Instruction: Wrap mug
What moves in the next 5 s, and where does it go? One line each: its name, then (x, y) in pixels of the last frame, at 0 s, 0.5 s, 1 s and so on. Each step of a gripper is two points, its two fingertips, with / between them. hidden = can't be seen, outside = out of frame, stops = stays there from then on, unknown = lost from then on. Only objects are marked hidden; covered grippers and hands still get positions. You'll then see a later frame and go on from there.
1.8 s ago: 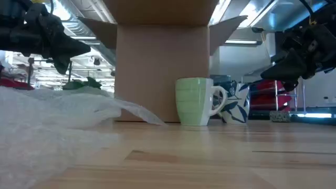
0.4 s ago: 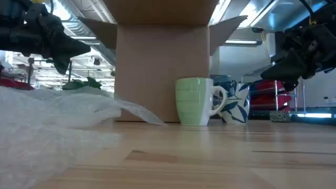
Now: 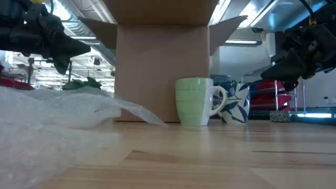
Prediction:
right gripper: (261, 76)/(262, 74) (261, 76)/(262, 74) (261, 76)/(262, 74) (261, 76)/(262, 74) (261, 76)/(262, 74) (261, 76)/(262, 74) (261, 76)/(262, 74) (261, 76)/(262, 74) (261, 76)/(262, 74) (259, 71)/(260, 68) (258, 63)/(260, 61)

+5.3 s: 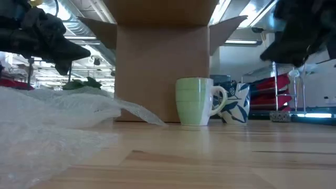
green and white mug: (197, 101) (197, 101) (197, 101) (197, 101) (199, 100) (202, 100) (216, 80) (254, 63) (286, 64) (299, 75) (300, 73)
open cardboard box: (162, 62) (162, 62) (159, 61) (154, 61) stops
left gripper: (90, 54)/(89, 51) (90, 60)/(89, 58) (89, 59)/(88, 56) (89, 59)/(88, 56) (89, 59)/(88, 56) (89, 59)/(88, 56) (89, 59)/(88, 56) (83, 56)/(78, 47) (68, 45)/(61, 21) (51, 37)/(53, 6) (31, 47)/(43, 12)
right gripper: (260, 58)/(262, 56) (242, 44)/(245, 43) (214, 53)/(218, 52) (198, 63)/(203, 62) (198, 74)/(202, 73) (201, 85)/(204, 83) (214, 64)/(216, 62) (253, 46)/(255, 43) (286, 45)/(288, 42) (299, 52)/(300, 50) (301, 50)/(303, 48)

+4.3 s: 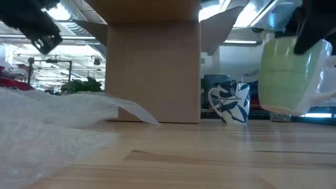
green and white mug: (298, 76) (300, 74) (301, 73) (299, 69) (296, 65) (292, 61) (274, 39) (265, 27) (277, 30) (291, 30) (297, 19)
bubble wrap sheet: (53, 129) (53, 129) (53, 129) (55, 130) (58, 132) (61, 134) (87, 110) (97, 100) stops
left gripper: (59, 33)/(57, 3) (39, 43)/(47, 10) (19, 53)/(37, 16) (9, 70)/(28, 39) (7, 91)/(20, 71) (4, 113)/(12, 104) outside outside outside outside outside
right gripper: (298, 53)/(299, 50) (300, 51)/(302, 48) (303, 49)/(305, 46) (302, 44)/(303, 42) (298, 38)/(300, 36) (295, 32)/(297, 29) outside outside outside (298, 3)/(300, 1) outside

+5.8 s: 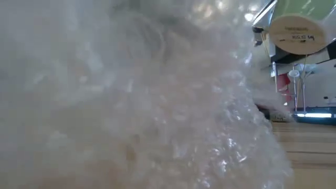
green and white mug: (304, 15) (304, 17) hidden hidden hidden hidden hidden (278, 19) (232, 27) (197, 37) (191, 48)
bubble wrap sheet: (136, 98) (138, 98) (153, 96) (168, 94) (168, 94) (167, 97) (166, 104) (165, 108) stops
left gripper: outside outside outside outside outside outside outside (57, 61)/(62, 49) (81, 41)/(83, 37) (71, 25)/(73, 21) (66, 30)/(69, 25)

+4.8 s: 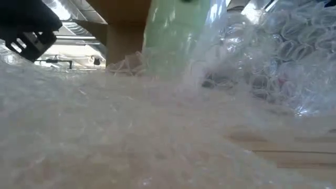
green and white mug: (189, 40) (194, 60) (192, 72) stops
bubble wrap sheet: (165, 110) (165, 110) (167, 108) (167, 108) (167, 108) (167, 108) (167, 109) (167, 109) (167, 111) (167, 113) (166, 124)
left gripper: (59, 27)/(61, 23) (78, 34)/(80, 29) (88, 12)/(90, 8) (90, 6)/(92, 2) (81, 10)/(83, 6) (82, 10)/(84, 5) (87, 9)/(89, 4) (122, 15)/(123, 11) (124, 12)/(125, 8) (126, 10)/(127, 5) (126, 8)/(127, 3)
right gripper: (186, 2)/(189, 1) (190, 35)/(193, 34) (183, 46)/(187, 44) (178, 29)/(185, 30) outside outside outside outside outside (310, 66)/(320, 60) (327, 55)/(332, 78)

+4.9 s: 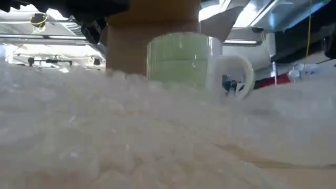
green and white mug: (191, 74) (191, 74) (191, 74) (191, 74) (191, 74) (191, 74) (191, 74) (191, 74) (190, 74) (186, 74) (184, 74)
bubble wrap sheet: (166, 125) (166, 119) (167, 114) (167, 116) (167, 120) (170, 119) (176, 114) (177, 110) (176, 109) (175, 108) (173, 107)
left gripper: (127, 8)/(128, 4) (122, 6)/(124, 2) (118, 4)/(119, 0) (117, 3)/(118, 0) (117, 3)/(118, 0) (117, 3)/(118, 0) (113, 2)/(114, 0) (100, 1)/(102, 0) (73, 22)/(74, 18) (37, 67)/(38, 15) (21, 55)/(26, 47)
right gripper: (330, 55)/(335, 79) (307, 56)/(316, 71) (284, 57)/(297, 64) outside outside outside (240, 41)/(244, 37) (212, 28)/(217, 25) (195, 29)/(201, 27) (193, 36)/(198, 34) (193, 36)/(198, 34)

